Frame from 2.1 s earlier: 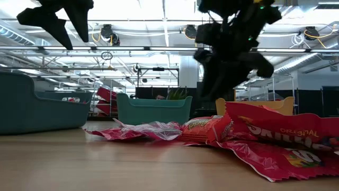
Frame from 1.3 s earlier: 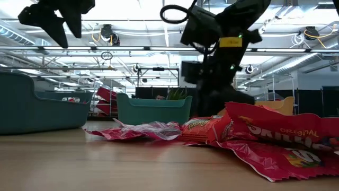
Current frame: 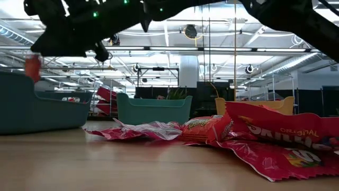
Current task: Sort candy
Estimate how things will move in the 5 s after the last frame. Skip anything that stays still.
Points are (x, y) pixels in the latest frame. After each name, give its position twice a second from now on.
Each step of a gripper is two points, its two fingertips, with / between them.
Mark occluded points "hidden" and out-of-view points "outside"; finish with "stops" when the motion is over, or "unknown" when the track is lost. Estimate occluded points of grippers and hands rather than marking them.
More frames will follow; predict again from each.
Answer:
robot's left gripper: (63, 26)/(65, 15) (63, 26)/(64, 15) (64, 26)/(66, 14) (75, 22)/(79, 9) (82, 30)/(88, 19) (83, 35)/(89, 25) (86, 33)/(93, 22) (87, 32)/(93, 21) (87, 32)/(94, 21) (86, 33)/(93, 22) (83, 35)/(90, 25)
robot's right gripper: (35, 44)/(43, 48) (62, 38)/(72, 45) (109, 62)/(116, 67) (127, 52)/(131, 57) (180, 42)/(182, 49) (221, 38)/(221, 47) (216, 42)/(217, 52) (200, 38)/(208, 52) (178, 77)/(191, 85) (161, 111)/(172, 114) (163, 126)/(171, 126)

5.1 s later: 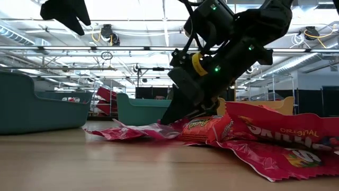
small red candy packet: (172, 127) (174, 68) (223, 54) (235, 74) (239, 84) hidden hidden hidden hidden hidden hidden
robot's left gripper: (83, 35)/(90, 25) (83, 35)/(90, 25) (83, 35)/(90, 25) (83, 35)/(90, 25) (83, 35)/(90, 25) (83, 35)/(90, 25) (83, 35)/(90, 25) (83, 35)/(90, 25) (92, 30)/(95, 20) (124, 30)/(126, 22) (131, 40)/(134, 34)
robot's right gripper: (164, 125)/(170, 125) (171, 64)/(171, 64) (219, 51)/(219, 51) (237, 72)/(237, 72) (236, 82)/(237, 82) (234, 81)/(240, 83) (233, 81)/(241, 83) (233, 81)/(240, 84) (245, 58)/(251, 66) (259, 45)/(264, 55) (275, 43)/(281, 55)

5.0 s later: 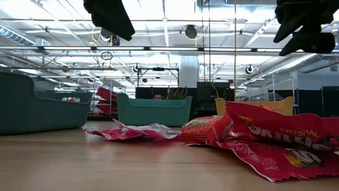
shiny pink-red candy packet: (149, 131) (149, 131) (149, 131) (152, 128) (153, 124) (147, 114) (148, 92) (148, 71) hidden hidden hidden
robot's left gripper: (131, 40)/(134, 34) (148, 43)/(155, 34) (163, 88)/(170, 82) (163, 136)/(172, 138) (170, 135)/(171, 135) (174, 86)/(174, 86) (171, 47)/(171, 47) (160, 59)/(160, 59) (154, 66)/(154, 66) (153, 67)/(153, 66) (149, 69)/(153, 67)
robot's right gripper: (275, 43)/(281, 55) (290, 54)/(296, 65) (311, 73)/(316, 82) (327, 76)/(330, 86) (328, 76)/(330, 85) (336, 72)/(329, 82) outside outside outside stops

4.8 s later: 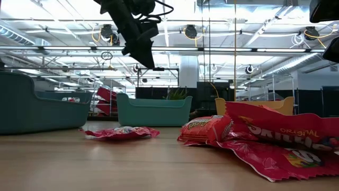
red candy packet: hidden hidden hidden hidden hidden hidden hidden (324, 100) (254, 63) (177, 34) (165, 75)
robot's left gripper: (150, 68)/(153, 67) (149, 69)/(154, 67) (150, 67)/(154, 64) (150, 61)/(154, 55) (143, 47)/(148, 37) (131, 32)/(132, 18) (131, 31)/(128, 17) (112, 44)/(102, 35) (117, 46)/(108, 41) (119, 45)/(111, 39) (121, 43)/(113, 37)
robot's right gripper: outside outside outside outside/(326, 68) outside/(324, 70) outside/(337, 109) outside outside (242, 31)/(242, 31) (178, 39)/(178, 39) (167, 80)/(167, 80)

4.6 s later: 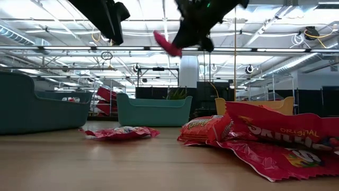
red candy packet: (168, 45) (163, 87) hidden hidden hidden hidden hidden hidden hidden hidden hidden
orange candy packet: hidden hidden hidden hidden hidden hidden hidden hidden hidden (203, 128) (202, 113)
robot's left gripper: (121, 44)/(112, 38) (120, 43)/(113, 37) (119, 43)/(111, 36) (124, 39)/(117, 32) (133, 32)/(127, 23) (137, 32)/(134, 21) (146, 39)/(148, 21) (178, 21)/outside (195, 80)/(202, 71) (196, 124)/(200, 131) (196, 131)/(198, 134)
robot's right gripper: (170, 50)/(170, 50) (167, 83)/(168, 83) (164, 79)/(170, 83) (179, 57)/(184, 64) (216, 48)/(220, 55) (263, 43)/(267, 56) (300, 29)/(299, 46) outside outside outside outside

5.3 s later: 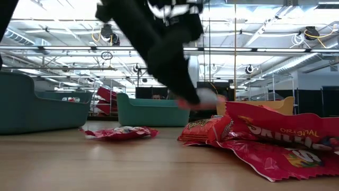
orange candy packet: (201, 100) (164, 29) (86, 41) (48, 58) (18, 71) hidden hidden hidden hidden hidden hidden
orange Reese's packet: (206, 130) (206, 130) (206, 130) (206, 130) (206, 130) (206, 130) (206, 130) (206, 130) (206, 130) (202, 130) (195, 131)
red Skittles packet: (281, 159) (281, 159) (281, 159) (281, 159) (281, 159) (281, 159) (281, 159) (281, 159) (281, 159) (279, 161) (276, 164)
robot's left gripper: (195, 105)/(198, 106) (164, 35)/(167, 29) (87, 43)/(90, 38) (37, 62)/(40, 59) (8, 68)/(12, 63) (5, 69)/(10, 62) (9, 65)/(4, 56) (38, 49)/(15, 38) (46, 48)/(25, 35) (47, 43)/(26, 29) (48, 40)/(27, 24)
robot's right gripper: outside outside outside outside outside outside outside outside (313, 47)/(307, 58) (268, 78)/(263, 85) (263, 123)/(257, 126)

